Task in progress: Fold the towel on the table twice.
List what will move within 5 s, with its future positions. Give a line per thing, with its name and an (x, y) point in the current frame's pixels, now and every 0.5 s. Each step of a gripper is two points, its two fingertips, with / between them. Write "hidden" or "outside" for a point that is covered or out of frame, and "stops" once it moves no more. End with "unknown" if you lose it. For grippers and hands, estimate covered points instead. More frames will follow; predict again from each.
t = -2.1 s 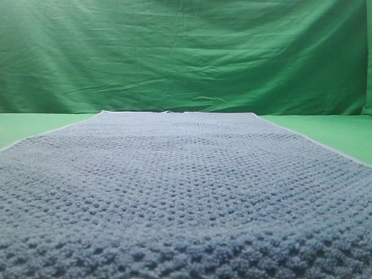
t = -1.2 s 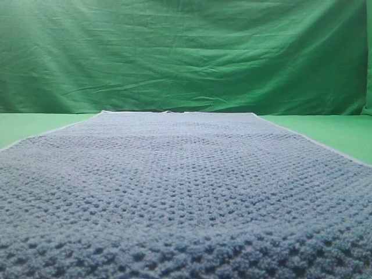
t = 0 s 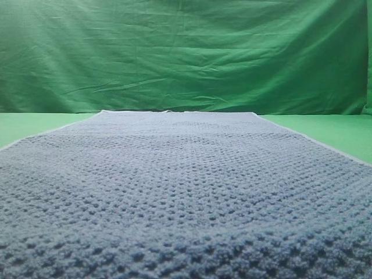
left gripper: outside outside outside outside outside (9, 47)/(19, 44) (18, 96)/(27, 93) (26, 113)/(50, 108) (18, 113)/(72, 103) (18, 129)/(72, 120) (30, 134)/(69, 127)
right gripper: outside outside outside outside outside outside (313, 75)/(323, 76) (285, 99)/(325, 102) (261, 126)/(317, 128) (265, 133)/(315, 134) (272, 135)/(306, 135)

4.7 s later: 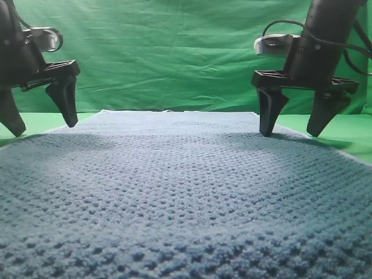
blue knitted towel: (184, 186) (184, 185) (184, 185) (197, 147) (210, 91) (211, 52) (196, 48) (196, 53) (201, 56) stops
left gripper: (19, 135)/(72, 126) (37, 133)/(67, 128) (55, 131)/(63, 130) (70, 60)/(77, 57) outside outside outside outside outside outside outside
right gripper: (266, 136)/(314, 136) (275, 134)/(302, 134) (283, 132)/(289, 132) (303, 44)/(309, 45) outside outside outside outside outside outside outside

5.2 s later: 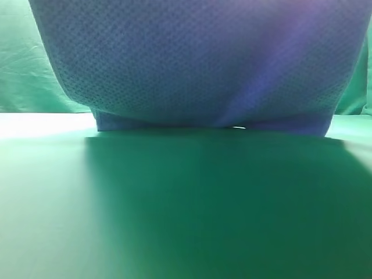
blue knitted towel: (201, 58) (194, 62) (192, 73) (192, 90) (192, 106) (198, 111) (208, 118) (209, 126) (209, 134) stops
left gripper: outside outside outside outside outside (55, 61)/(60, 58) (80, 73)/(87, 70) (81, 91)/(96, 88) (82, 108)/(104, 105) outside outside
right gripper: outside outside outside outside outside (364, 39)/(369, 40) (329, 57)/(335, 58) (322, 73)/(335, 73) (315, 89)/(334, 88) outside outside

